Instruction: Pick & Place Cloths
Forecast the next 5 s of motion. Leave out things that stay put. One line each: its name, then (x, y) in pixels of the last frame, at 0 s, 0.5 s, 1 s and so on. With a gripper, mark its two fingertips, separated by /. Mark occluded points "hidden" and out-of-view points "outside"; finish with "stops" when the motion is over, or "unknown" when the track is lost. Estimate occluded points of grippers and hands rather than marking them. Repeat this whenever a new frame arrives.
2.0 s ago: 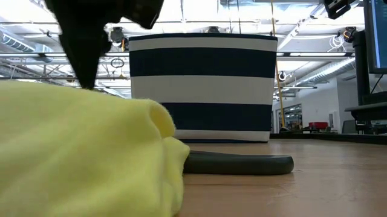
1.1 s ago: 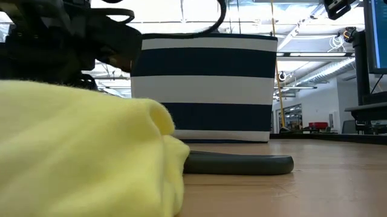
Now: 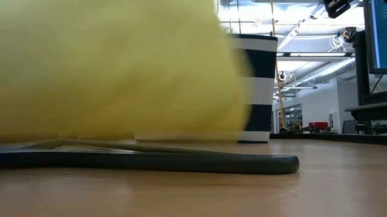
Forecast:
yellow cloth: (115, 66) (171, 8) (197, 3) hidden hidden hidden hidden hidden (210, 12) (205, 39) hidden
robot's left gripper: outside outside outside outside outside outside outside outside outside (197, 12)/(197, 12) (201, 40)/(201, 39)
robot's right gripper: outside outside outside outside outside outside outside outside (314, 4)/(314, 4) stops

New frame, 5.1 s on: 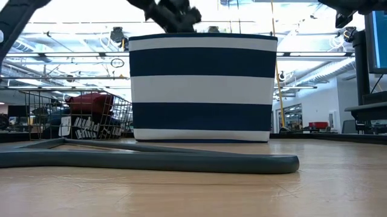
robot's left gripper: (203, 51)/(204, 51) (204, 80)/(205, 80) (205, 51)/(209, 50) outside outside outside outside (108, 2)/outside (87, 17)/(75, 1) (88, 32)/(77, 18) (91, 48)/(85, 36)
robot's right gripper: (315, 1)/(315, 1) (315, 1)/(315, 1) (315, 3)/(315, 3) (315, 2)/(315, 3) (315, 3)/(315, 3) (315, 4)/(315, 4) (315, 4)/(315, 4) (315, 3)/(315, 3) (315, 2)/(315, 2) (307, 27)/(306, 27) (302, 54)/(301, 55)

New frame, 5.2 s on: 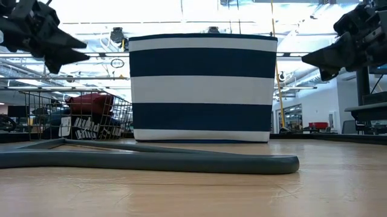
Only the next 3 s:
robot's right gripper: (301, 63)/(301, 63) (302, 77)/(302, 77) stops

